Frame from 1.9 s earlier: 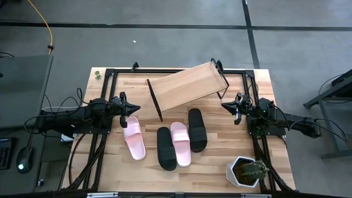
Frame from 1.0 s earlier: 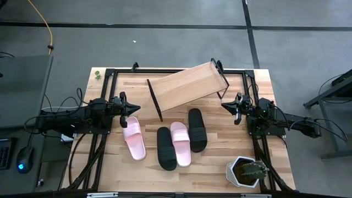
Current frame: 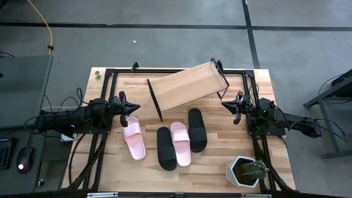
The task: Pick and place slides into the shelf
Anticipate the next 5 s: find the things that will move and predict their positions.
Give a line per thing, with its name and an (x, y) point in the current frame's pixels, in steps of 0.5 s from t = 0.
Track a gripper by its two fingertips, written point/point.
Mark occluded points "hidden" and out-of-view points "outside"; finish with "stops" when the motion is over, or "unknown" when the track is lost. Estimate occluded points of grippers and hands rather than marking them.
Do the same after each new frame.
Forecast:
robot's left gripper: (140, 107)/(140, 107) (140, 107)/(140, 107) (137, 105)/(137, 105) (133, 100)/(133, 100) (131, 87)/(131, 87) (128, 83)/(128, 83) (127, 79)/(127, 79) (128, 79)/(128, 79) (129, 83)/(129, 84) (123, 81)/(123, 81) (114, 117)/(114, 117)
robot's right gripper: (221, 103)/(221, 103) (221, 103)/(221, 103) (223, 102)/(223, 102) (232, 99)/(232, 99) (240, 90)/(240, 90) (239, 79)/(239, 79) (248, 77)/(248, 77) (236, 75)/(236, 75) (225, 71)/(225, 71) (222, 70)/(222, 70) (222, 70)/(222, 70)

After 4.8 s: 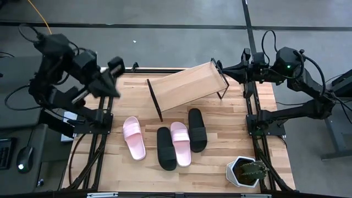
robot's left gripper: (119, 99)/(118, 99) (114, 127)/(114, 128) (114, 156)/(114, 156) (108, 193)/(108, 193) (119, 178)/(119, 179) (129, 180)/(128, 180) (132, 183)/(132, 183) (129, 172)/(129, 172) (126, 160)/(126, 160) (126, 153)/(127, 153) (127, 146)/(127, 148)
robot's right gripper: (222, 70)/(222, 70) (222, 71)/(222, 71) (221, 73)/(221, 73) (221, 73)/(221, 73) (221, 74)/(221, 74) (221, 75)/(221, 75) (221, 78)/(221, 78) (221, 78)/(221, 78) (214, 80)/(214, 80) (212, 80)/(212, 80) (212, 80)/(212, 80)

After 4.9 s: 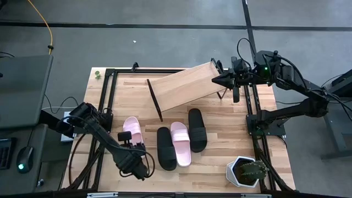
pink slide sandal: (134, 138) (134, 138) (134, 138) (134, 138) (135, 138) (135, 138) (136, 138) (137, 139) (141, 140) (148, 142) (156, 144)
robot's left gripper: (127, 148)/(127, 149) (134, 139)/(136, 147) (133, 135)/(134, 143) (132, 130)/(133, 137) (128, 127)/(129, 133) (129, 129)/(130, 131) (127, 129)/(127, 130) (132, 130)/(132, 130) (138, 130)/(138, 130) (144, 130)/(144, 130) (155, 133)/(155, 133)
robot's right gripper: (212, 80)/(212, 80) (212, 81)/(212, 81) (212, 82)/(212, 82) (212, 83)/(212, 83) (212, 83)/(212, 83) (208, 84)/(208, 84) (201, 84)/(201, 84) stops

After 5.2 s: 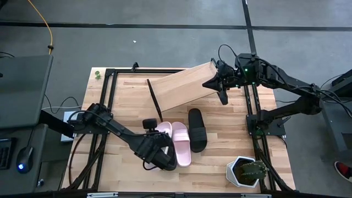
pink slide sandal: (159, 145) (168, 141) (177, 113) (176, 99) (175, 85) (172, 86) (170, 88) (168, 89) (168, 89) (164, 91) (161, 90)
robot's left gripper: (158, 133)/(158, 133) (168, 125)/(168, 125) (173, 99)/(173, 99) (171, 83)/(171, 83) (168, 73)/(168, 73) (163, 74)/(163, 74) (160, 78)/(160, 78) (159, 79)/(159, 79) (159, 79)/(159, 79) (156, 82)/(156, 82) (154, 82)/(154, 82)

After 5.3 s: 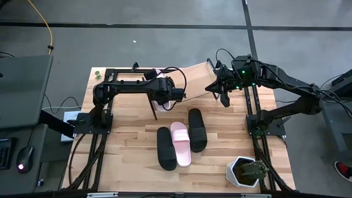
robot's left gripper: (154, 83)/(154, 83) (154, 83)/(154, 83) (153, 82)/(155, 86) (153, 85)/(155, 90) (153, 86)/(155, 91) (154, 89)/(156, 94) (163, 93)/(165, 99) (165, 105)/(167, 112) stops
robot's right gripper: (205, 89)/(205, 89) (205, 89)/(205, 89) (205, 89)/(205, 89) (204, 90)/(204, 90) (200, 93)/(200, 93) (200, 92)/(200, 92) (200, 92)/(200, 92) (199, 112)/(199, 112) (193, 135)/(193, 135) (188, 142)/(188, 142) (186, 148)/(186, 148)

